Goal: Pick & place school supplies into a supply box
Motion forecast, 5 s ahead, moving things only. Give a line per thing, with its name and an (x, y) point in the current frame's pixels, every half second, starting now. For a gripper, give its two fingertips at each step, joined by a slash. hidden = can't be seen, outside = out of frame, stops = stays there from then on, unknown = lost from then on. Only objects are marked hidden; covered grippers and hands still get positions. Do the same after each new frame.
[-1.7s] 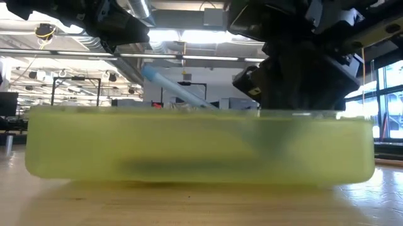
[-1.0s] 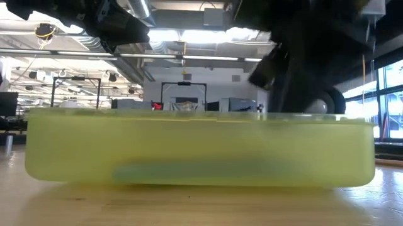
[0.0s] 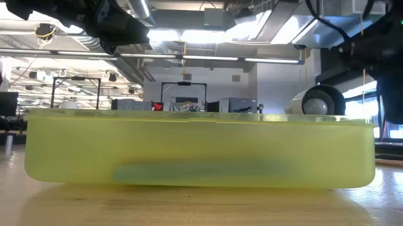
yellow pen: hidden hidden hidden hidden hidden hidden (394, 149) (288, 31) (209, 33) (195, 106) (192, 148)
robot's left gripper: (150, 39)/(149, 32) (149, 39)/(148, 32) (149, 40)/(148, 33) (149, 41)/(148, 34) (149, 41)/(148, 34) (149, 41)/(148, 34) (149, 41)/(148, 34) (149, 41)/(148, 34) (148, 43)/(147, 36) (146, 48)/(145, 42) (146, 48)/(145, 42)
robot's right gripper: (394, 123)/(401, 124) outside outside outside outside outside outside (277, 29)/(278, 35) (204, 27)/(203, 31) (195, 117)/(193, 117) (197, 143)/(195, 142)

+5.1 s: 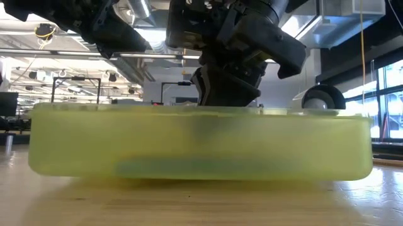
black pen: (390, 156) (390, 156) (390, 156) (390, 156) (390, 156) (390, 156) (390, 155) (376, 140) (306, 90) (236, 41) (224, 105)
translucent green supply box: (200, 143) (200, 150) stops
robot's right gripper: (197, 143)/(195, 142) (198, 131)/(196, 131) (292, 36)/(291, 48) outside outside outside outside outside (307, 47)/(307, 51) (223, 27)/(221, 32) (224, 119)/(221, 119)

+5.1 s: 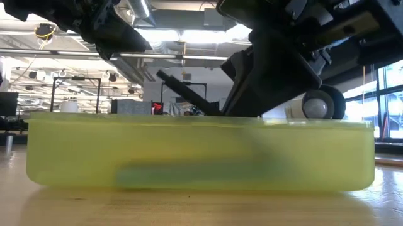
black pen: (222, 118) (221, 128) (230, 176) (231, 180) stops
robot's left gripper: (146, 48)/(145, 42) (146, 48)/(145, 42) (146, 48)/(145, 42) (145, 50)/(144, 44) (145, 49)/(144, 43) (150, 41)/(149, 34) stops
robot's right gripper: (225, 125)/(222, 125) (221, 122)/(216, 122) (232, 106)/(223, 111) outside outside outside outside outside outside outside outside

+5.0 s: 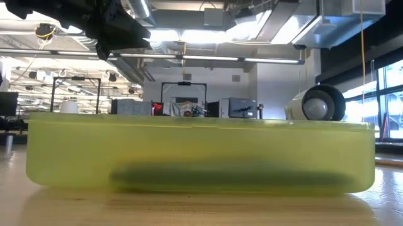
black and white pen: hidden hidden hidden hidden hidden (195, 82) (197, 129) (198, 151) (198, 162) stops
robot's left gripper: (149, 44)/(151, 36) (149, 44)/(151, 37) (149, 45)/(150, 38) (149, 45)/(150, 38) (148, 46)/(150, 39) (147, 51)/(148, 45) (146, 53)/(146, 47) stops
robot's right gripper: outside outside outside outside/(399, 86) (250, 35)/(248, 38) (224, 106)/(222, 108) (231, 154)/(228, 153) (233, 152)/(229, 151) (242, 130)/(236, 132) (335, 81)/(333, 89) outside

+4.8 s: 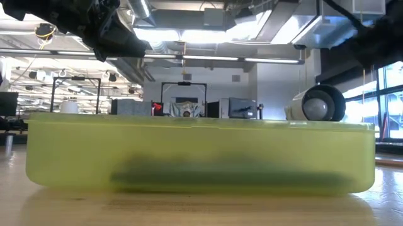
wooden pencil: (394, 163) (394, 163) (394, 163) (394, 163) (394, 163) (394, 163) (394, 163) (394, 163) (394, 163) (394, 163) (394, 146)

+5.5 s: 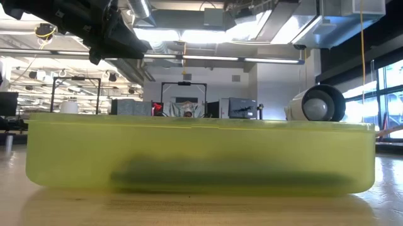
wooden pencil: (394, 129) (392, 122) (375, 82) (342, 25) (288, 15) (235, 33) (204, 63) (214, 114) (207, 119) (201, 119) (191, 154)
robot's right gripper: outside outside outside outside outside outside outside (309, 63)/(308, 64) (295, 77)/(294, 77) (288, 78)/(283, 79) (284, 124)/(279, 123)

